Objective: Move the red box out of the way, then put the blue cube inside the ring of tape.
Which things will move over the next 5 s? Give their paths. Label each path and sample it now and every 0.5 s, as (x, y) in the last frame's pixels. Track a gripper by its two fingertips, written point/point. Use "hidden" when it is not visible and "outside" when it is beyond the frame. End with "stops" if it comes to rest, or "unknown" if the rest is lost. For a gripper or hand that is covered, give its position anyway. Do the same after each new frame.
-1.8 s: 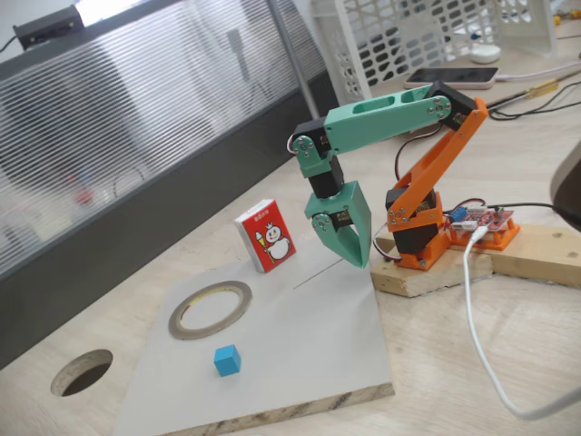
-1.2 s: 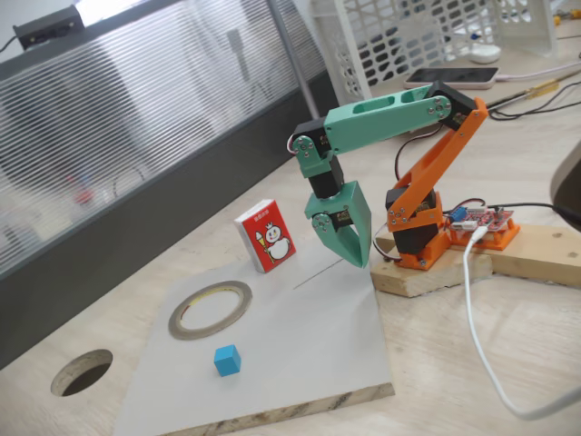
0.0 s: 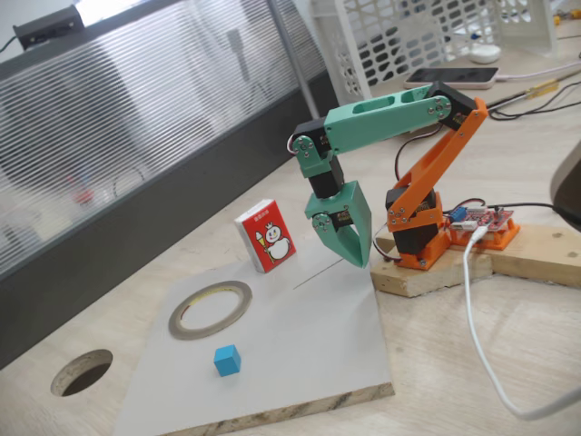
green robot gripper: (360, 267)/(365, 266) (360, 267)/(365, 266) (360, 267)/(365, 266) (361, 267)/(365, 266) (361, 267)/(366, 266) (356, 266)/(361, 265) (344, 264)/(348, 262) (329, 262)/(333, 260) (313, 261)/(317, 260) (289, 259)/(293, 257) (285, 244)/(290, 243)

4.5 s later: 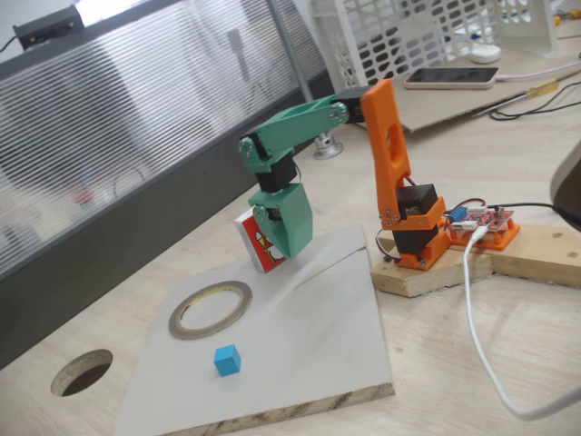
red snowman box: (265, 235) (261, 234) (253, 241) stops
green robot gripper: (289, 259)/(293, 257) (285, 244)/(290, 243) (263, 240)/(268, 238) (260, 250)/(264, 248) (243, 251)/(248, 249) (251, 223)/(255, 222) (260, 256)/(264, 256) (273, 292)/(278, 292) (239, 332)/(243, 330) (254, 353)/(259, 351) (252, 352)/(257, 350)

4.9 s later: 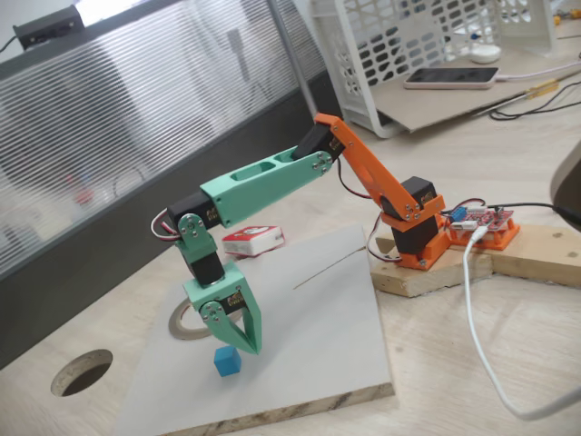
green robot gripper: (255, 354)/(260, 352) (241, 342)/(246, 342) (206, 335)/(212, 334) (227, 328)/(234, 326) (232, 328)/(246, 322) (219, 339)/(248, 325) (208, 354)/(253, 332) (210, 361)/(257, 336) (212, 372)/(260, 349) (188, 369)/(238, 350) (192, 372)/(241, 352)

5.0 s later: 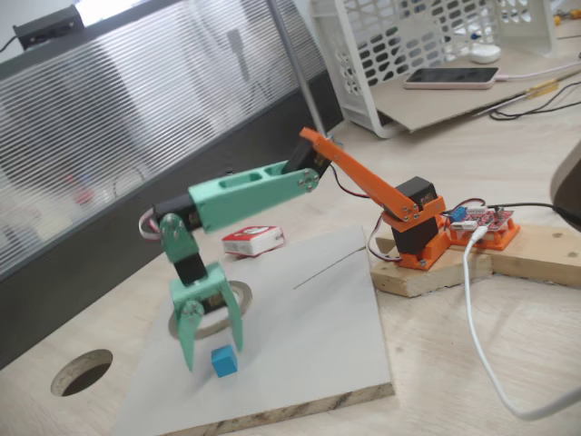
blue cube: (224, 362) (224, 362) (224, 362) (224, 362) (224, 362) (225, 361) (226, 360) (226, 360) (202, 314) (192, 280) (181, 282)
green robot gripper: (192, 372)/(241, 352) (197, 378)/(245, 357) (197, 377)/(245, 357) (196, 377)/(244, 357) (197, 378)/(245, 357) (204, 375)/(243, 357) (213, 371)/(241, 358) (218, 369)/(240, 358) (191, 321)/(214, 314) (181, 285)/(202, 282) (171, 286)/(189, 288)

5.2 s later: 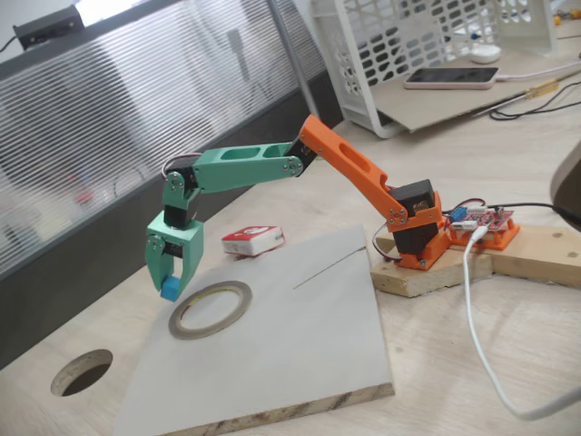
blue cube: (171, 289) (200, 291) (196, 292) (192, 295) (185, 302) stops
green robot gripper: (160, 292)/(178, 296) (188, 295)/(208, 297) (185, 296)/(204, 298) (183, 297)/(206, 298) (184, 296)/(214, 294) (200, 267)/(221, 266) (215, 238)/(228, 237) (240, 219)/(245, 218) (298, 239)/(303, 238) (357, 258)/(361, 257) (356, 267)/(361, 267)

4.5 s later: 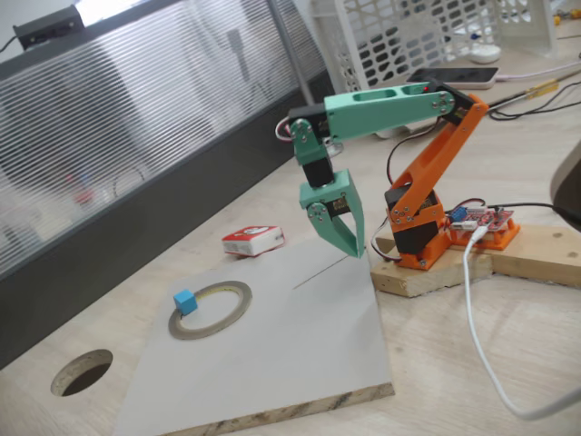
green robot gripper: (357, 258)/(361, 257) (356, 267)/(361, 267) (355, 277)/(360, 276) (356, 278)/(361, 277) (357, 278)/(362, 277) (359, 277)/(363, 276) (359, 277)/(363, 276) (358, 276)/(362, 275) (354, 270)/(358, 269) stops

